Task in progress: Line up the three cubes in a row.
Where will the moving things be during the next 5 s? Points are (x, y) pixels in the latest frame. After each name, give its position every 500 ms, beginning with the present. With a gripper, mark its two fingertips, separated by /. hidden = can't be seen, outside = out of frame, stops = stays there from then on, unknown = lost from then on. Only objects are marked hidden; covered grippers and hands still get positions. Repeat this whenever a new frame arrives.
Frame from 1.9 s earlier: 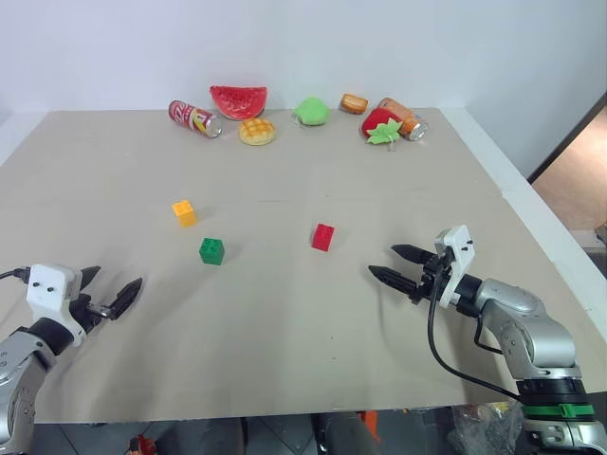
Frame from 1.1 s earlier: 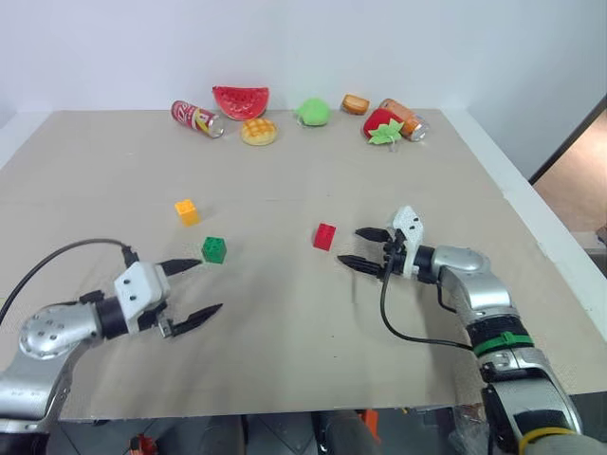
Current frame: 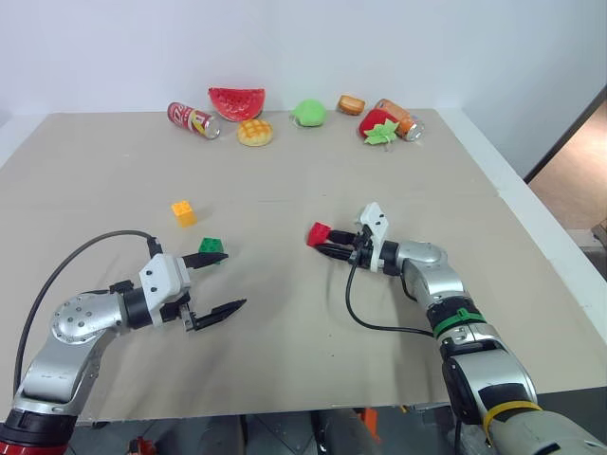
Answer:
red cube: (319, 235) (324, 273) (325, 281) stops
green cube: (211, 251) (211, 251) (211, 251) (211, 251) (209, 251) (212, 250) (211, 249) (223, 253) (247, 262) (283, 270) (273, 280)
left gripper: (229, 255)/(247, 300) (214, 254)/(235, 295) (212, 254)/(233, 293) (205, 252)/(229, 287) (170, 247)/(203, 264) (187, 249)/(221, 264) (196, 241)/(227, 251) (213, 243)/(239, 257) (245, 252)/(261, 272) (285, 259)/(295, 282) (278, 269)/(285, 293)
right gripper: (320, 232)/(312, 246) (325, 265)/(322, 285) (326, 272)/(324, 293) (334, 260)/(328, 291) (358, 210)/(352, 244) (347, 216)/(342, 253) (349, 224)/(342, 262) (351, 225)/(343, 264) (352, 226)/(343, 264) (377, 233)/(364, 271) (378, 236)/(366, 274)

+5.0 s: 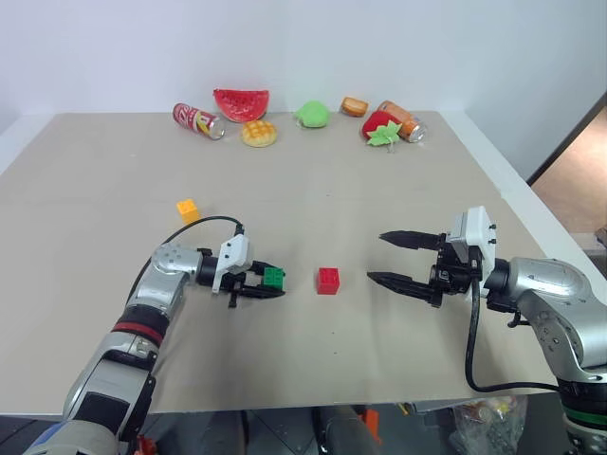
green cube: (273, 280) (283, 277) stops
yellow cube: (189, 211) (189, 211) (189, 211) (186, 212) (194, 210) (195, 210) (196, 200) (198, 183) (205, 233) (227, 265) (249, 270)
left gripper: (278, 269)/(285, 293) (282, 264)/(289, 290) (249, 256)/(257, 292) (182, 231)/(209, 251) (175, 231)/(209, 241) (179, 218)/(214, 226) (188, 201)/(214, 207) (193, 181)/(214, 189) (205, 227)/(217, 245) (229, 255)/(237, 279) (250, 261)/(258, 283)
right gripper: (378, 236)/(366, 274) (374, 237)/(363, 275) (373, 235)/(362, 273) (357, 227)/(344, 265) (341, 222)/(330, 262) (336, 217)/(326, 258) (336, 216)/(325, 257) (337, 218)/(327, 258) (339, 220)/(329, 259) (342, 224)/(331, 264) (353, 228)/(341, 268)

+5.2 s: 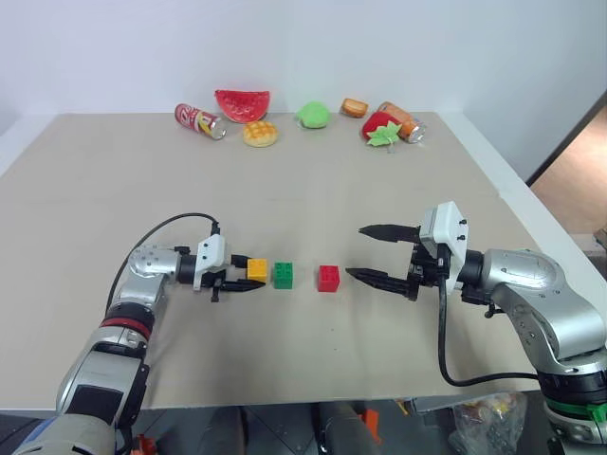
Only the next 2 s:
yellow cube: (257, 271) (232, 272) (234, 276) stops
left gripper: (258, 262)/(266, 283) (233, 264)/(243, 285) (237, 267)/(245, 291) (235, 264)/(239, 302) (201, 268)/(206, 306)
right gripper: (358, 230)/(345, 270) (356, 225)/(342, 264) (351, 227)/(340, 266) (350, 225)/(339, 265) (346, 220)/(335, 261)

